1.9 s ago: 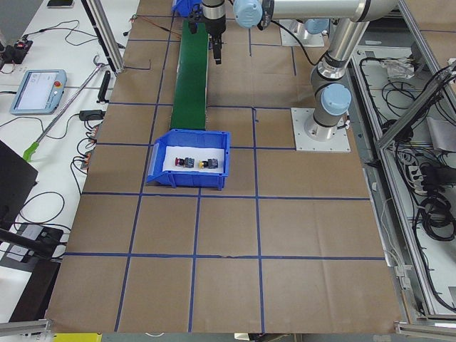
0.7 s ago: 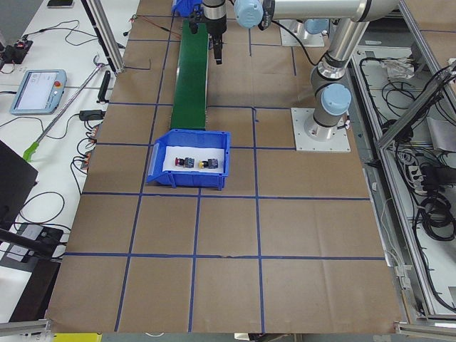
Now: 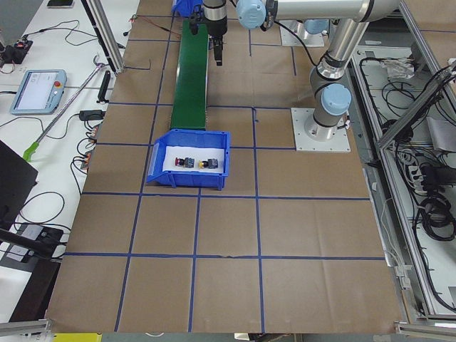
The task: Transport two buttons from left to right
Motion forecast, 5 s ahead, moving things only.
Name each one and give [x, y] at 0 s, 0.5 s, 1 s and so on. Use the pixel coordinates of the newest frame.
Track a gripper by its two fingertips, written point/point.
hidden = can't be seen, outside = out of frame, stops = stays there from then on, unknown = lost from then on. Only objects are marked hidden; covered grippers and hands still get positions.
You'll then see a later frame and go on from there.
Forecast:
robot's left gripper: [220, 66]/[220, 51] [215, 95]/[216, 78] [215, 133]/[216, 113] [210, 146]/[211, 127] [209, 155]/[211, 136] [209, 163]/[210, 144] [211, 168]/[212, 150] [212, 172]/[213, 154] [211, 171]/[212, 155] [211, 169]/[212, 159] [208, 166]/[209, 158]

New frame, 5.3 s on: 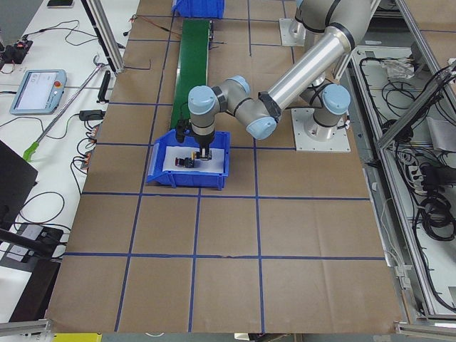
yellow-capped push button: [202, 155] [198, 141] [195, 123] [192, 105] [190, 93] [191, 95] [191, 98] [191, 96] [192, 93] hidden hidden
robot's left gripper: [205, 160]/[206, 152] [201, 146]/[202, 137] [194, 121]/[196, 113] [195, 99]/[197, 92] [193, 96]/[195, 90] [194, 100]/[195, 94] [194, 102]/[195, 96] [188, 94]/[191, 80] [185, 85]/[188, 70] [182, 110]/[185, 94] [184, 141]/[189, 123]

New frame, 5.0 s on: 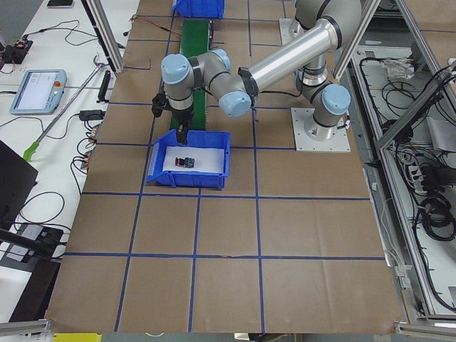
yellow-capped push button: hidden hidden [192, 80] [192, 77] [193, 74] [193, 71] hidden hidden hidden hidden hidden
red-capped push button: [185, 162] [185, 162] [185, 162] [184, 162] [183, 161] [182, 161] [181, 155] [181, 144] [181, 129] [181, 110] [187, 97]
robot's left gripper: [185, 142]/[189, 124] [185, 155]/[190, 137] [185, 166]/[190, 148] [185, 172]/[190, 154] [183, 171]/[187, 155] [182, 167]/[184, 159] [179, 159]/[181, 151] [179, 148]/[181, 139] [179, 141]/[181, 132] [182, 116]/[183, 108] [188, 99]/[189, 91]

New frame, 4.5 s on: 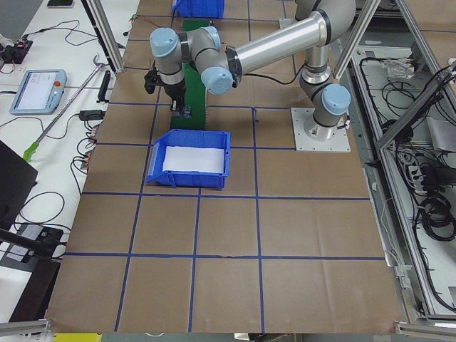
red-capped push button: [181, 111] [187, 98] [190, 96] [190, 102] [191, 108] [191, 109] [191, 108] [191, 104] [191, 101] [192, 98] [192, 94]
robot's left gripper: [181, 118]/[183, 109] [188, 99]/[188, 92] [192, 102]/[192, 95] [193, 111]/[194, 104] [192, 115]/[193, 108] [190, 117]/[191, 107] [187, 115]/[189, 100] [192, 105]/[194, 90] [208, 87]/[210, 72] [223, 70]/[223, 55] [225, 66]/[225, 51]
robot's right gripper: outside outside outside [213, 6]/outside [203, 12]/[204, 3] [201, 15]/[202, 6] [199, 18]/[200, 10] [193, 25]/[195, 17] [193, 37]/[195, 28] [196, 45]/[197, 36] [197, 39]/[198, 35]

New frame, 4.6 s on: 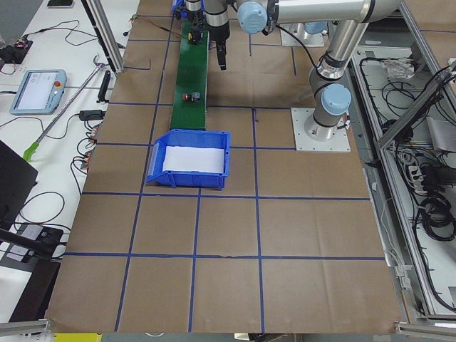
red-capped push button: [192, 97] [192, 93] [192, 90] [192, 87] [193, 84] [193, 81] [193, 77] [193, 74] [194, 71] [194, 69] [194, 66]
robot's right gripper: [196, 44]/[198, 36] [197, 37]/[197, 33] [189, 8]/[190, 4] outside outside [207, 4]/outside [212, 7]/[213, 3] [211, 5]/outside outside outside outside

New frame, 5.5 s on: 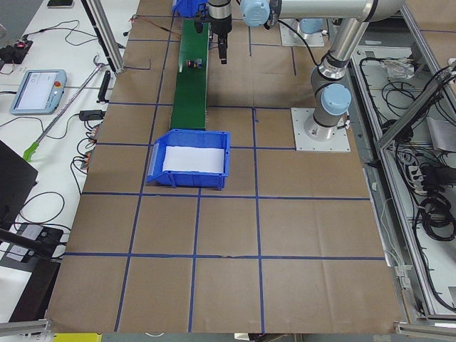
red-capped push button: [194, 63] [194, 61] [195, 58] [195, 55] [195, 53] [195, 50] [195, 48] [196, 45] [196, 43] [196, 41] [196, 39]
robot's right gripper: outside [198, 4]/outside [198, 7]/outside [197, 10]/outside [196, 10]/outside [193, 13]/[196, 3] [193, 18]/[196, 7] [192, 26]/[195, 17] [194, 33]/[197, 24] [196, 36]/[199, 27] [197, 39]/[200, 30]

